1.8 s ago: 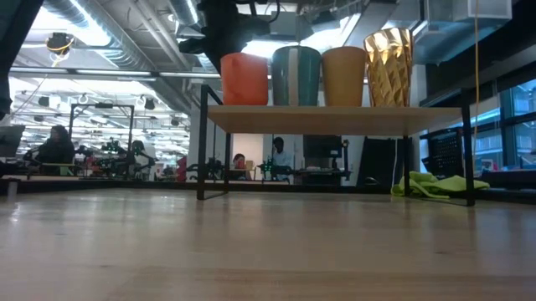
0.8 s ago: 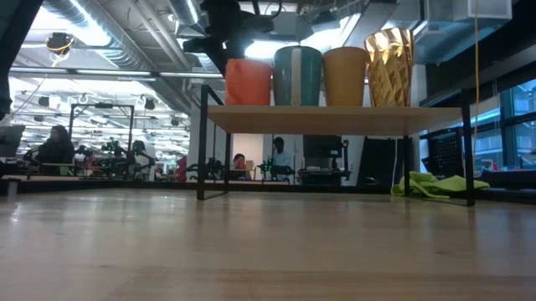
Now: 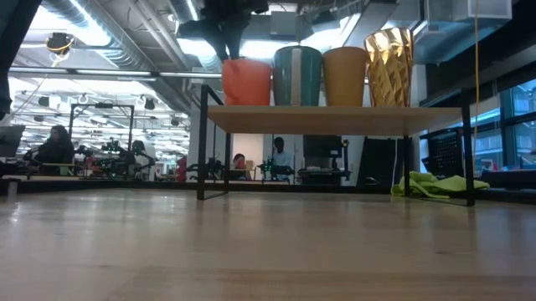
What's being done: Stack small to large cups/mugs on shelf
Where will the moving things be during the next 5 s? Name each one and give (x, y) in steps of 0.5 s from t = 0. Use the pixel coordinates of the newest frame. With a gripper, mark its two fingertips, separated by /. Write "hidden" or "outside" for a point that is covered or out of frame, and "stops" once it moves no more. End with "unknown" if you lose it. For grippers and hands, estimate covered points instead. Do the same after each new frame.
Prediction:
robot's left gripper: (228, 67)/(235, 65) (225, 78)/(231, 76) (229, 79)/(232, 79) (237, 77)/(237, 77) (230, 78)/(231, 77) (228, 80)/(229, 80) (221, 80)/(222, 80) (228, 79)/(233, 79) (234, 59)/(241, 58) (219, 60)/(226, 59) (219, 78)/(225, 77)

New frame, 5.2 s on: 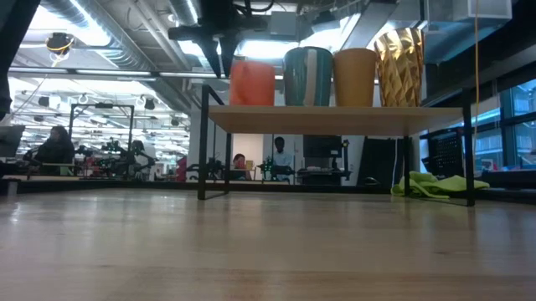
robot's left gripper: (221, 78)/(227, 78) (222, 76)/(229, 75) (224, 52)/(230, 51) outside outside outside outside outside (150, 67)/(143, 57) (110, 160)/(101, 153) (86, 205)/(77, 202)

